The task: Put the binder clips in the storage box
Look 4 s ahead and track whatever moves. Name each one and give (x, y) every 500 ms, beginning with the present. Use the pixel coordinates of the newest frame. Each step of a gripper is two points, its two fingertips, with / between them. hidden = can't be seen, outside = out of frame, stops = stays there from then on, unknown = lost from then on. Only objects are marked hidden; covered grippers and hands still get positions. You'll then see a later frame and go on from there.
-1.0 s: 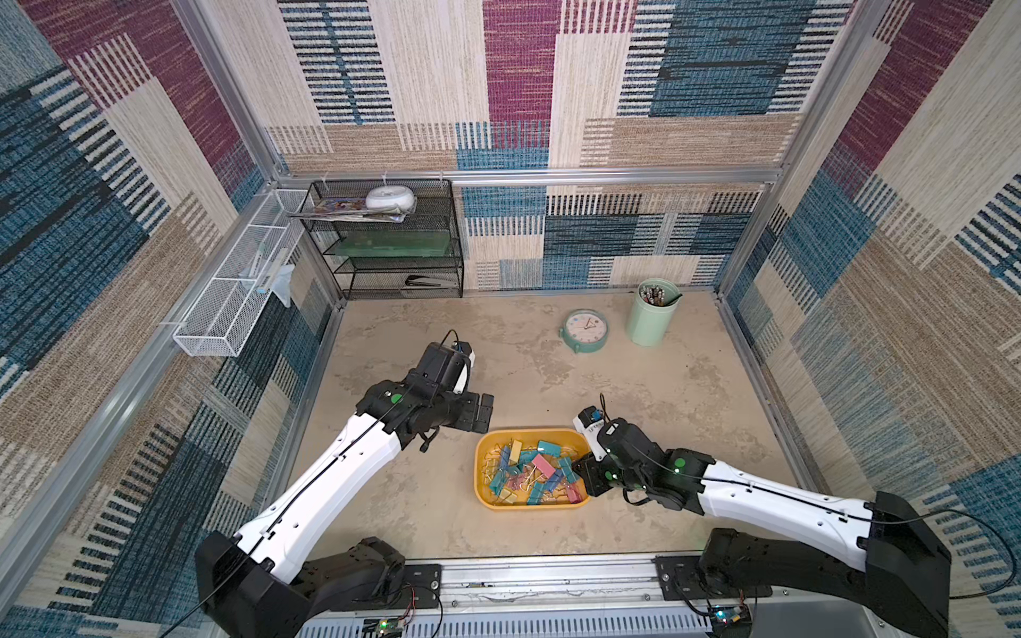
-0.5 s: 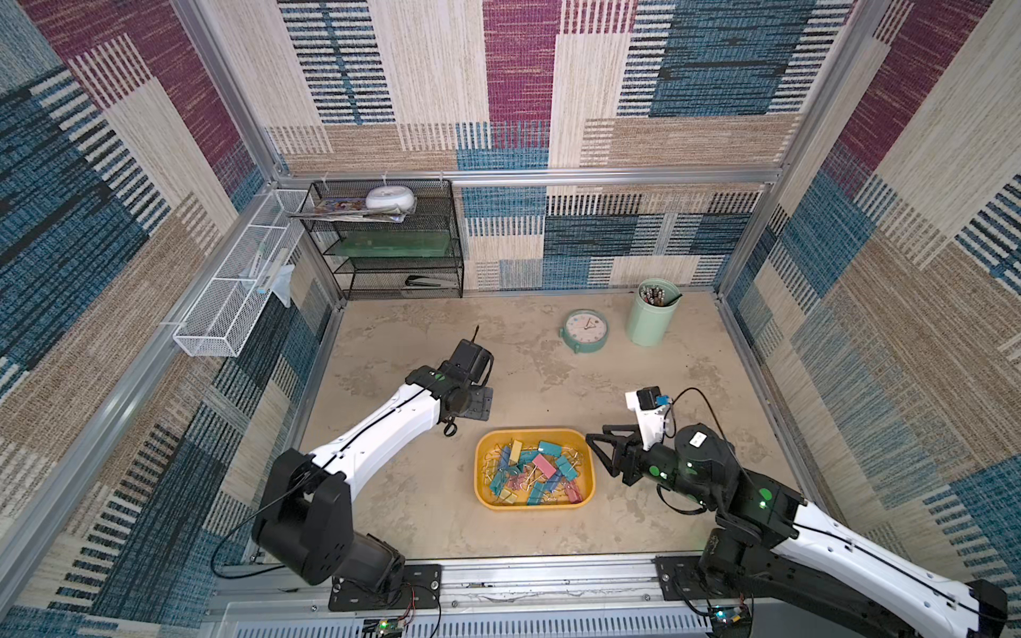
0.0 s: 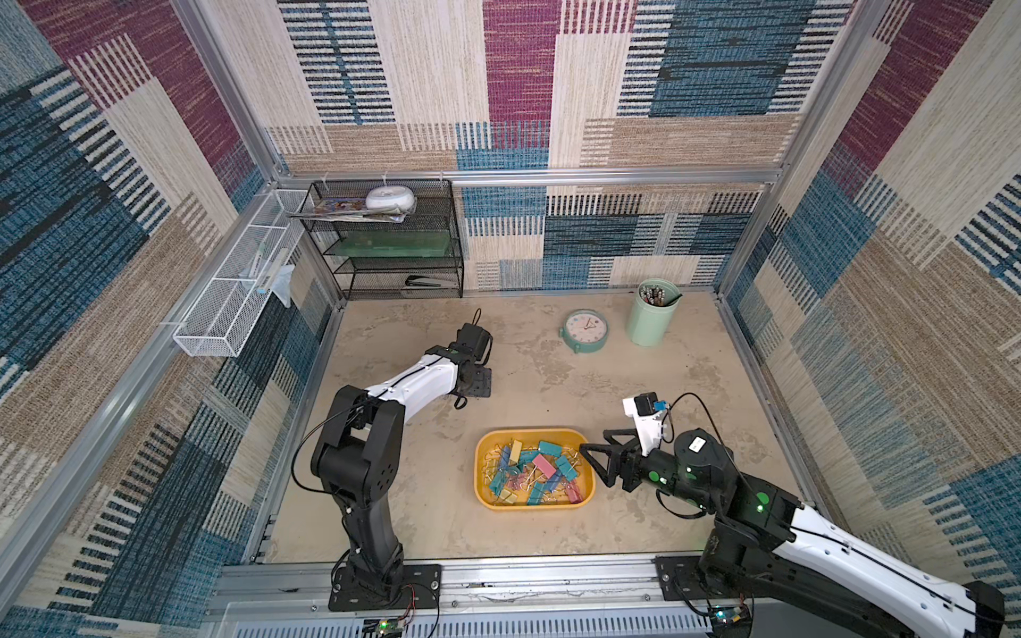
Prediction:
robot's left gripper: (443, 385)/(479, 386) (459, 390)/(468, 389) (506, 394)/(516, 394) (553, 469)/(565, 474) (542, 454)/(568, 466) (397, 411)/(444, 411) (378, 402)/(420, 398) (382, 389)/(422, 385) (384, 387)/(424, 384)
robot's right gripper: (580, 448)/(603, 435) (580, 449)/(608, 434) (599, 424)/(633, 422) (604, 423)/(632, 423) (613, 418)/(643, 418) (681, 393)/(724, 410) (679, 375)/(721, 386) (673, 376)/(716, 383) (673, 372)/(715, 378)

